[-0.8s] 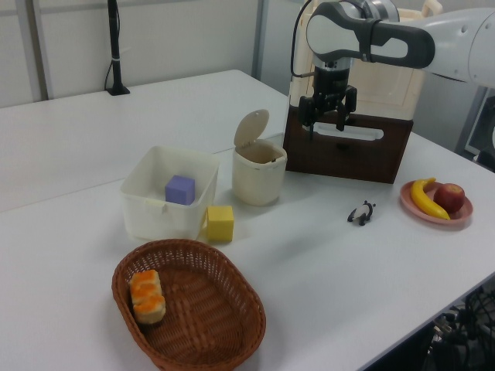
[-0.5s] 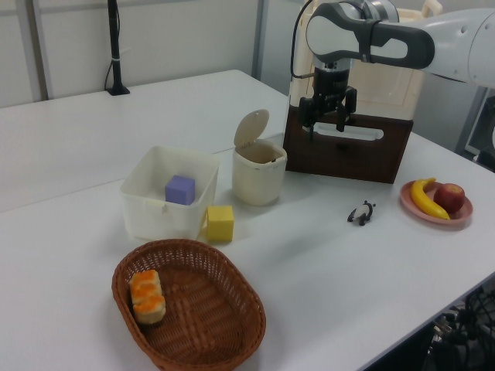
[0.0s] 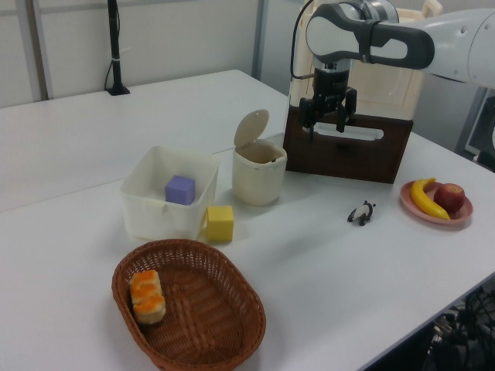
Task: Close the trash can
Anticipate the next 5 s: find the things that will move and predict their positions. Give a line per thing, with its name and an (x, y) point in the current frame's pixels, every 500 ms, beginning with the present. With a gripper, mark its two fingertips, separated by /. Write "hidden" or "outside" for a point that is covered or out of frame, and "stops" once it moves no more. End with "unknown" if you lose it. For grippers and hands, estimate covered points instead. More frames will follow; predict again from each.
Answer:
white trash can lid: (251, 128) (251, 128) (251, 128) (251, 128) (256, 136) (260, 146) (261, 151) (254, 134) (252, 128) stops
gripper: (339, 132)/(310, 140) (324, 142)/(312, 145) (289, 122)/(289, 122) (258, 98)/(258, 98) (256, 127)/(255, 127) (262, 142)/(262, 142) (263, 152)/(263, 152) (286, 142)/(283, 142) (287, 138)/(284, 139) (263, 92)/(263, 92) (252, 107)/(251, 107)

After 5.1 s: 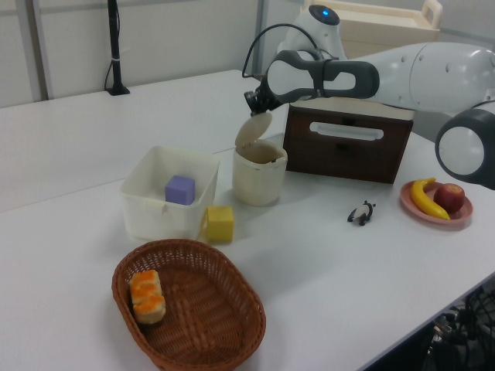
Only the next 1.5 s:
white trash can lid: (254, 130) (260, 144) (261, 152) (261, 152)
gripper: (254, 117)/(253, 117) (263, 141)/(262, 141) (263, 152)/(263, 152) (292, 139)/(288, 139)

